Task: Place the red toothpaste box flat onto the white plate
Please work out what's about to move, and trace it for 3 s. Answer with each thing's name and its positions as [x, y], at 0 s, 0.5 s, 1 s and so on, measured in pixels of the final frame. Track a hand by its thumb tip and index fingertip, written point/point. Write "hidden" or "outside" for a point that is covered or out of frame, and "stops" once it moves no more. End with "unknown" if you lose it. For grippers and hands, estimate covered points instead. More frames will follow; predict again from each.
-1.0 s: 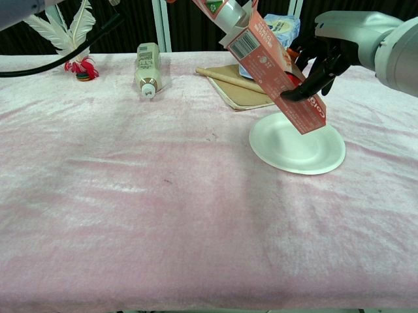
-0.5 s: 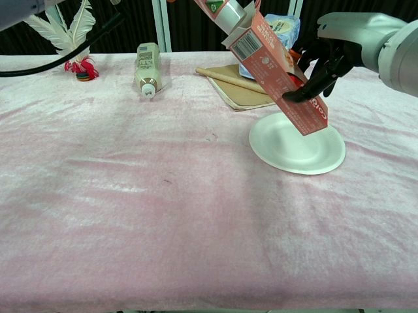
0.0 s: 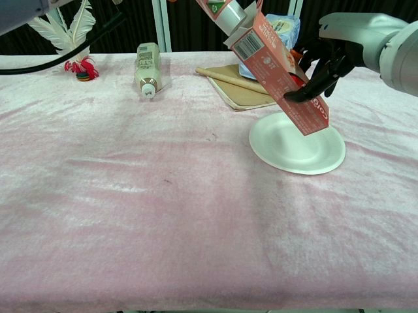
red toothpaste box: [281, 76] [276, 75] [274, 64] [274, 56] [295, 71] [313, 104] [292, 129]
right robot hand: [285, 96]/[291, 52] [281, 96]/[287, 52] [276, 87]/[286, 44] [276, 77]/[290, 37] [297, 91]/[309, 51] [315, 122]/[323, 83] [303, 139]/[304, 89]

